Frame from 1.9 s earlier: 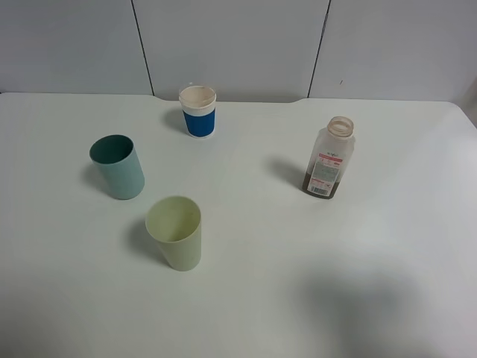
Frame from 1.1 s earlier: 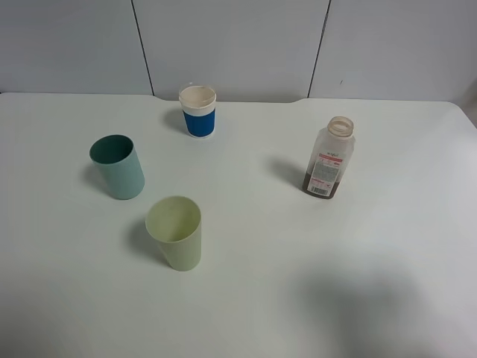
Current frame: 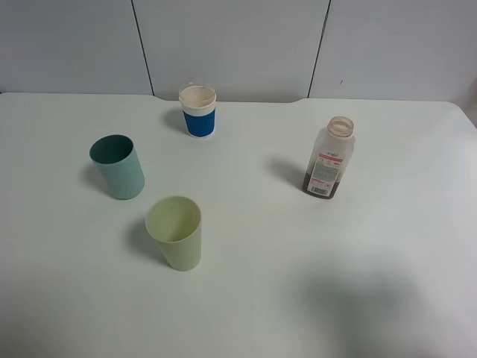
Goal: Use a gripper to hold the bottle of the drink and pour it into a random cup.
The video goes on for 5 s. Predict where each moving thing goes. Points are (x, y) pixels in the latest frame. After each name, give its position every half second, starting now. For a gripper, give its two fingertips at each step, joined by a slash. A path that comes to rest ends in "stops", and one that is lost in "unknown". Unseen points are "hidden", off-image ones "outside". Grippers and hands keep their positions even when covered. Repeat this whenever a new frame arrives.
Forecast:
black robot gripper: outside outside outside outside outside (432, 163)/(430, 152) (399, 178)/(397, 169) (383, 192)/(380, 183) (363, 194)/(383, 168) (344, 193)/(386, 152) (332, 194)/(369, 156)

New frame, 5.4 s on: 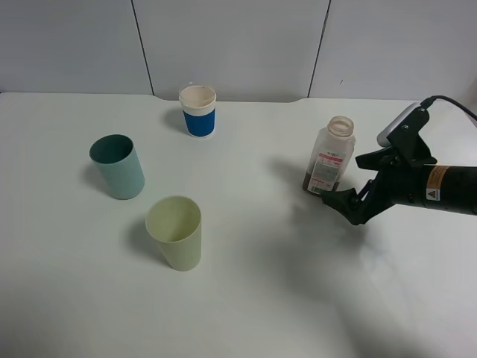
clear plastic drink bottle: (329, 159) (329, 159) (329, 159) (328, 159) (327, 161) (322, 147) (316, 133) (295, 113) (255, 93) (216, 108) (203, 125)
black robot gripper: (322, 195)/(356, 159) (318, 195)/(351, 155) (313, 198)/(343, 157) (315, 193)/(340, 160) (326, 179)/(336, 163) (319, 166)/(329, 150) (312, 153)/(323, 138) (291, 134)/(302, 121) (252, 116)/(263, 104) (221, 131)/(229, 113) (211, 144)/(215, 120)

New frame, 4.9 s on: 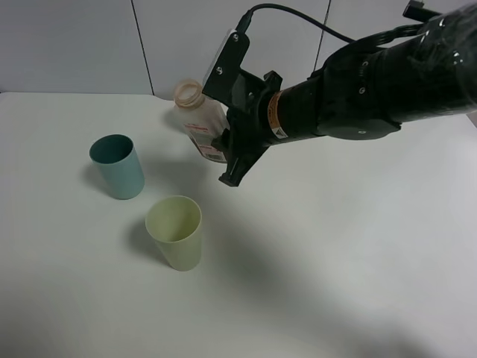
clear plastic drink bottle: (204, 124) (198, 131) (192, 138) (190, 143) (191, 148) (191, 145) stops
black robot gripper: (212, 142)/(217, 120) (208, 147)/(211, 121) (204, 152)/(204, 122) (204, 154)/(198, 125) (207, 154)/(191, 129) (209, 150)/(188, 127) (211, 143)/(188, 122) stops

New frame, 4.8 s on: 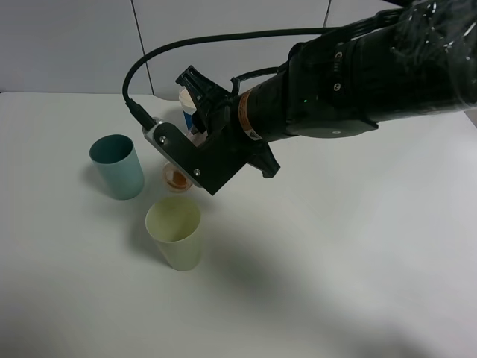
clear plastic drink bottle: (193, 143) (193, 143) (191, 141) (180, 128) (172, 119) (170, 124) (168, 129) (166, 133) (167, 133) (165, 133) (161, 134)
black robot gripper: (212, 142)/(186, 124) (212, 142)/(186, 124) (209, 135)/(180, 122) (199, 121)/(169, 108) (191, 111)/(160, 98) (189, 114)/(157, 103) (188, 118)/(153, 108) (186, 120)/(151, 112) (187, 118)/(151, 114) (185, 117)/(148, 114) (181, 117)/(144, 117)

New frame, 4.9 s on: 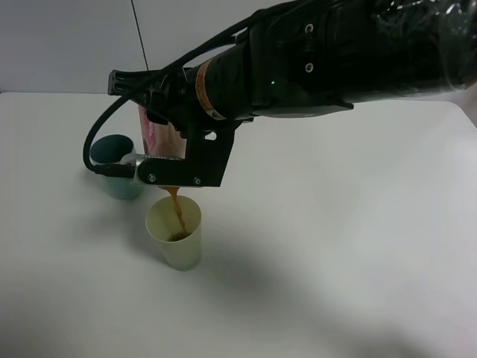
clear plastic drink bottle: (162, 133) (158, 137) (153, 139) (151, 139) (147, 137) (140, 135) (137, 135) (133, 134) (137, 134) (152, 128) (170, 109)
black robot gripper: (182, 116)/(145, 115) (177, 119)/(140, 122) (171, 121)/(134, 127) (167, 119)/(132, 128) (162, 118)/(128, 128) (154, 116)/(122, 130) (149, 116)/(120, 133) (146, 115)/(116, 132) (154, 119)/(122, 124) (173, 130)/(149, 108) (182, 132)/(185, 94)

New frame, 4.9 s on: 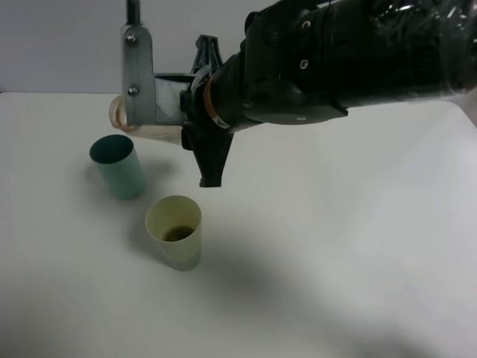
clear plastic drink bottle: (165, 117) (186, 82) (213, 57) (237, 62) (241, 85) (256, 102) (283, 119) (292, 125) (284, 142) stops
black robot gripper: (184, 137)/(182, 96) (173, 114)/(195, 85) (182, 90)/(218, 71) (207, 91)/(241, 73) (216, 120)/(247, 98) (235, 136)/(262, 114) (269, 150)/(289, 130) (286, 147)/(299, 133) (280, 161)/(293, 147) (277, 162)/(291, 148) (267, 168)/(295, 144)

